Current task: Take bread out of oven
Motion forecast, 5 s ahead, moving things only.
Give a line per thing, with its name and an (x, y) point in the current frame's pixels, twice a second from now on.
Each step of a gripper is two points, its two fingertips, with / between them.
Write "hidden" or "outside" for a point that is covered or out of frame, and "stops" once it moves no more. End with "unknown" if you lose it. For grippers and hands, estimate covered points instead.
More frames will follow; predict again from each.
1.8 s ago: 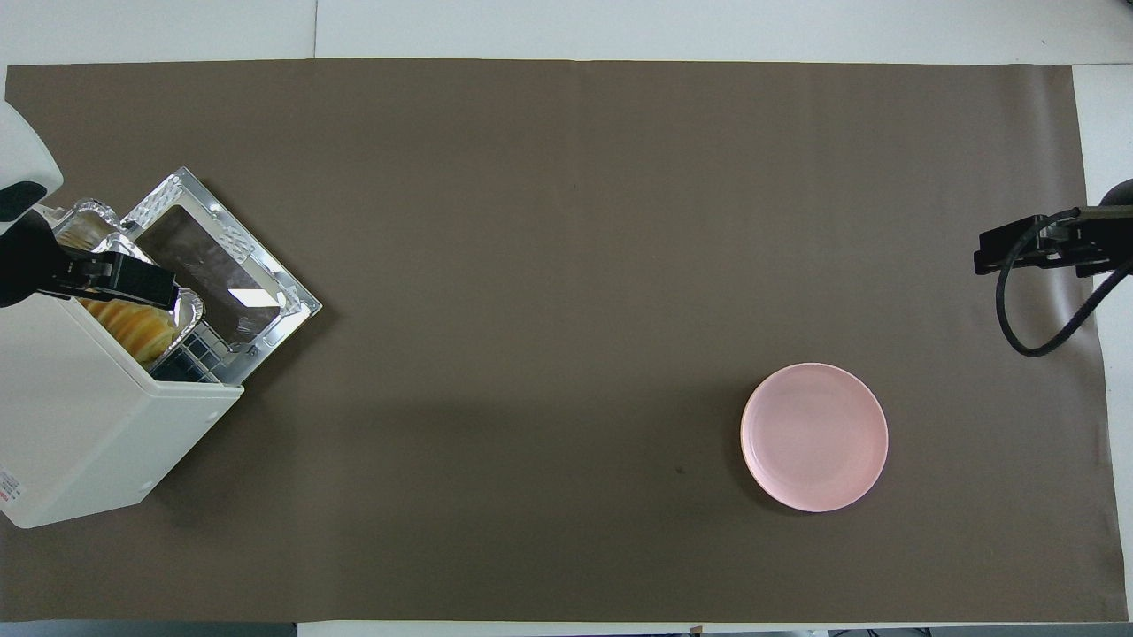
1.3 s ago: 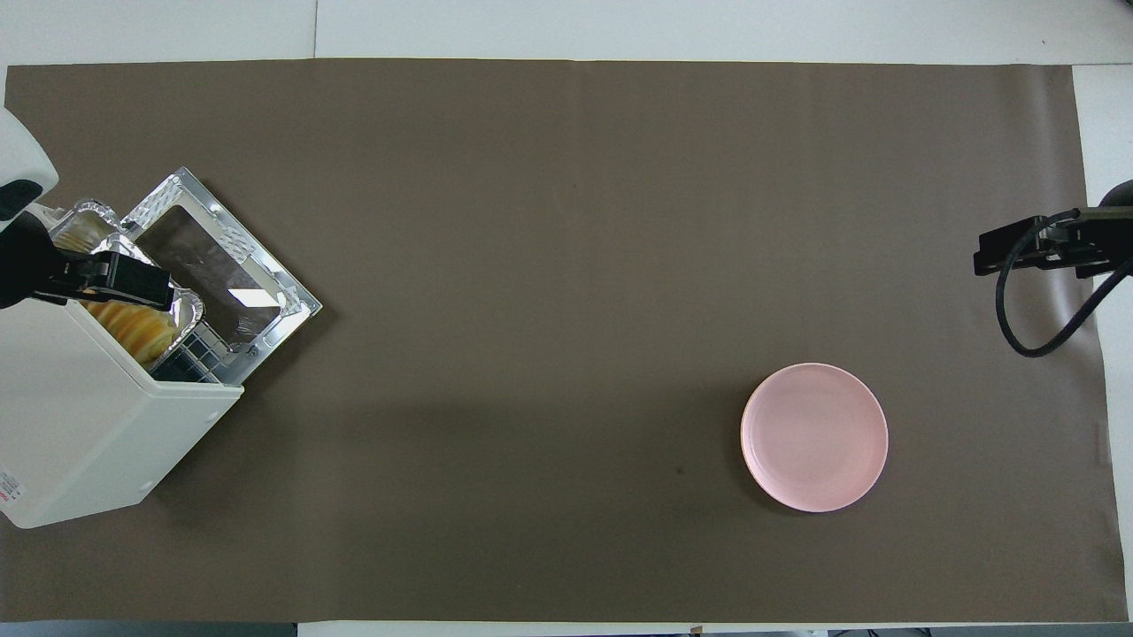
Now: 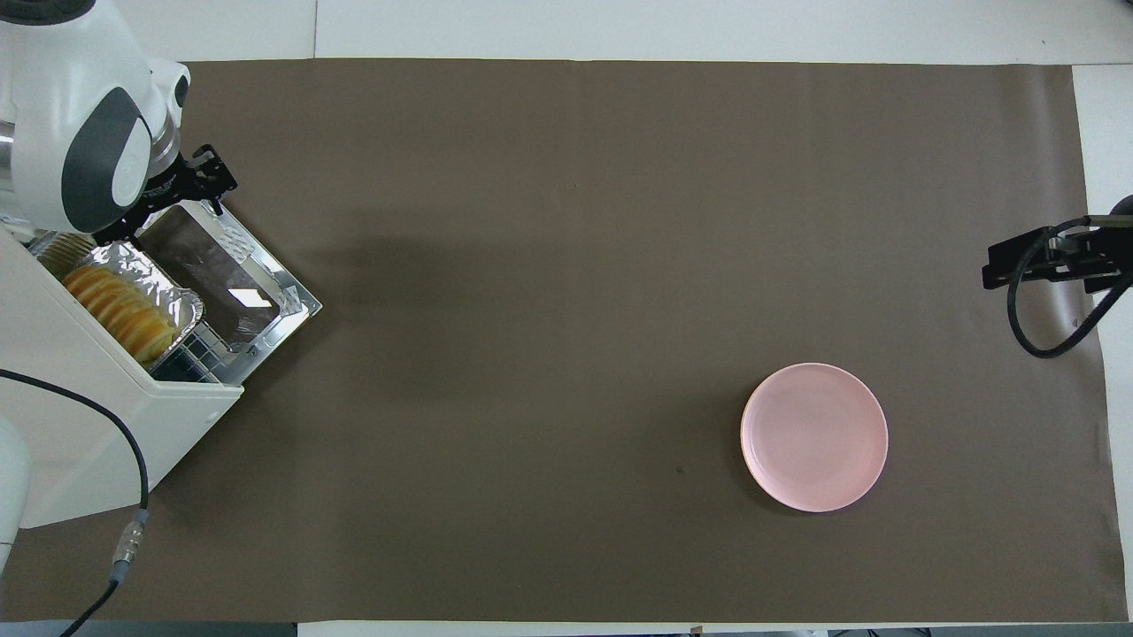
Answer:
aluminium foil tray: (126, 299) (126, 299) (126, 299) (133, 290) (151, 279) (326, 273) (484, 315) (563, 308) (612, 309) (625, 330) (633, 335)
golden ridged bread roll: (120, 311) (120, 311) (120, 311) (127, 302) (144, 290) (323, 283) (478, 327) (557, 319) (601, 321) (611, 339) (618, 343)
robot's left gripper: (209, 208)/(135, 241) (210, 235)/(140, 266) (202, 241)/(138, 275) (184, 251)/(156, 266) (180, 232)/(179, 233) (382, 230)/(381, 231) (526, 267)/(524, 268) (611, 290)/(610, 290) (670, 329)/(668, 329) (666, 338)/(665, 338) (678, 338)/(674, 338)
robot's right gripper: (1086, 282)/(991, 278) (1089, 293)/(993, 289) (1088, 296)/(992, 293) (1095, 297)/(999, 292) (1106, 298)/(1009, 292) (1110, 299)/(1013, 293) (1122, 302)/(1025, 293) (1107, 309)/(1013, 300) (1095, 319)/(1003, 310) (1076, 309)/(989, 300) (1011, 281)/(926, 277)

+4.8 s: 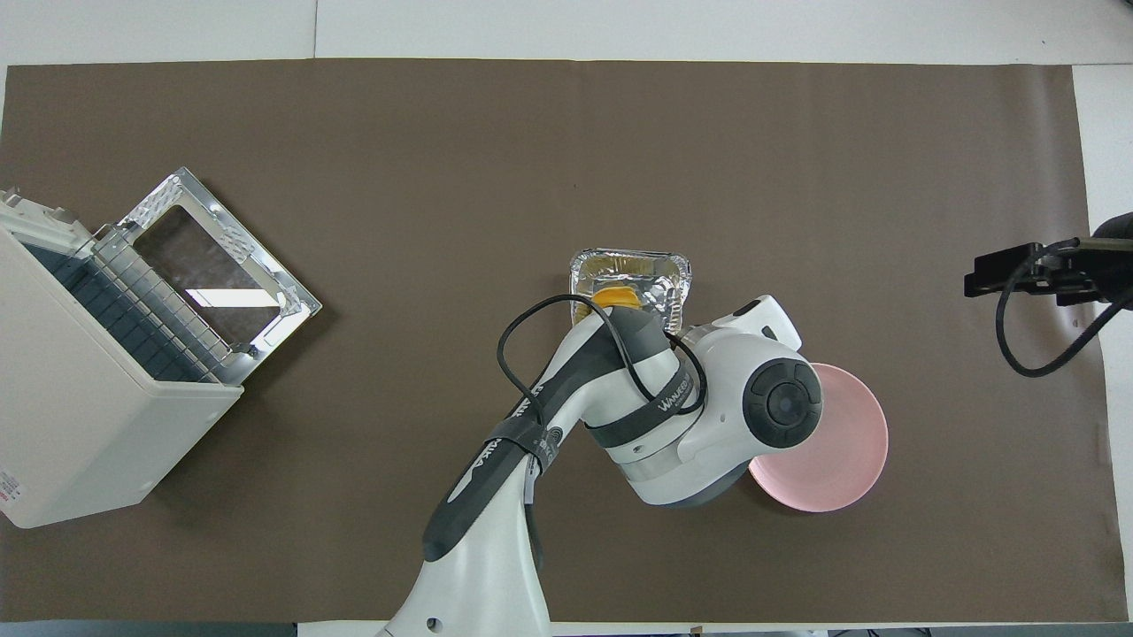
aluminium foil tray: (630, 333) (635, 338) (635, 338) (635, 338) (635, 338) (636, 338) (641, 335) (649, 331) (748, 282) (830, 265) (821, 262)
golden ridged bread roll: (616, 341) (620, 345) (620, 345) (620, 345) (620, 345) (620, 345) (625, 341) (633, 336) (729, 291) (809, 275) (802, 273)
robot's left gripper: (670, 339)/(669, 339) (689, 336)/(664, 334) (673, 259)/(603, 266) (454, 166)/(372, 167) (223, 175)/(131, 165) (133, 280)/(38, 277) (111, 332)/(16, 328) (121, 351)/(29, 340) (131, 326)/(39, 315) (137, 320)/(47, 309) (126, 316)/(34, 306)
robot's right gripper: (1057, 295)/(971, 287) (952, 266)/(872, 266) (923, 262)/(847, 263) (813, 283)/(739, 282) (747, 327)/(680, 320) (722, 357)/(663, 346) (702, 367)/(667, 362) (687, 361)/(686, 361) (807, 305)/(806, 305) (867, 294)/(866, 294) (864, 287)/(854, 287)

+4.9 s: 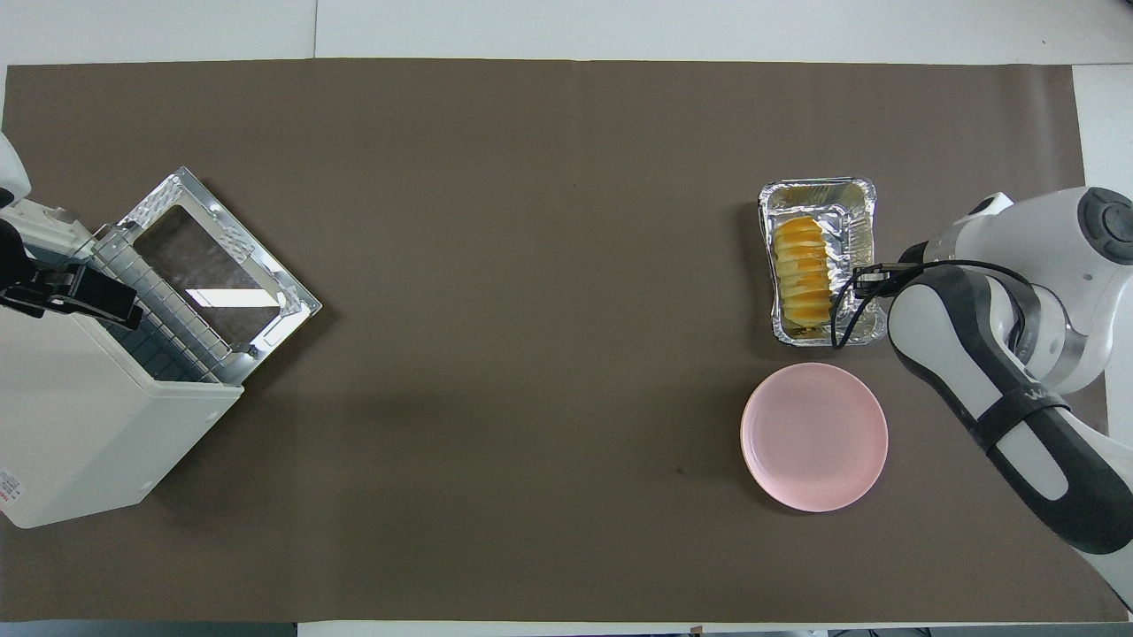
golden ridged bread roll: (802, 273) (802, 274) (802, 274) (802, 274) (805, 274) (820, 278) (839, 317) (825, 405) (825, 442) (816, 438) (811, 440)
robot's right gripper: (859, 291)/(858, 291) (902, 254)/(854, 253) (861, 254)/(801, 254) (841, 270)/(788, 270) (820, 273)/(803, 274) (823, 271)/(819, 272) (851, 314)/(847, 314) (836, 411)/(831, 411) (833, 439)/(828, 439) (823, 436)/(818, 435) (847, 421)/(803, 421)

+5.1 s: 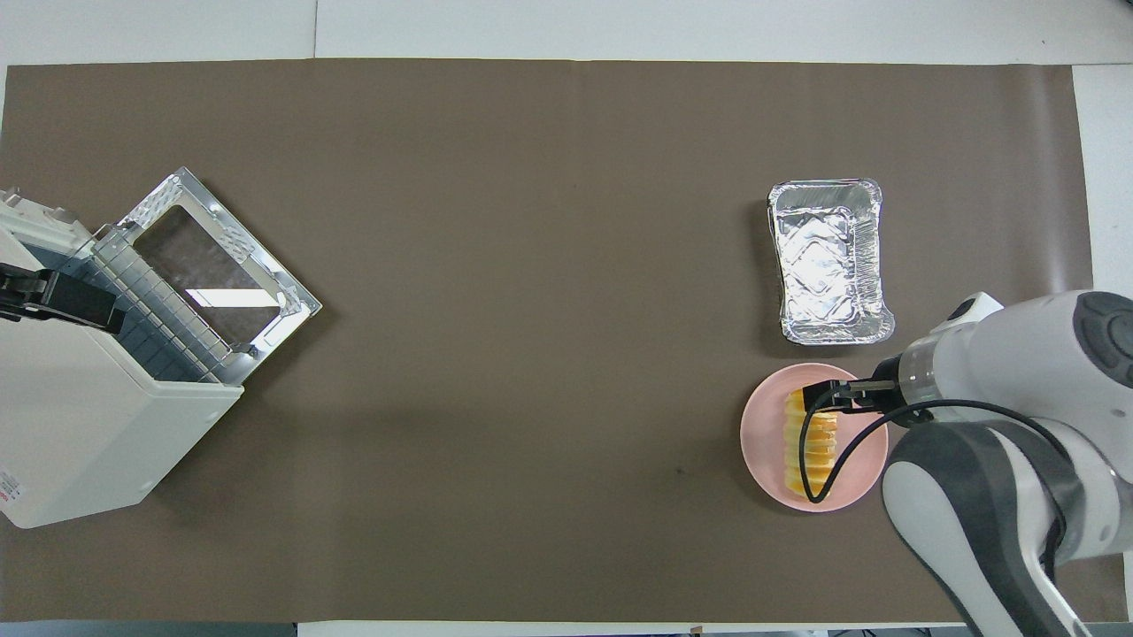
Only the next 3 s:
robot's right gripper: (869, 406)/(810, 406) (988, 355)/(900, 354) (1049, 292)/(954, 287) (1063, 295)/(966, 293) (1063, 306)/(967, 309) (1064, 302)/(969, 312) (1072, 303)/(977, 312)

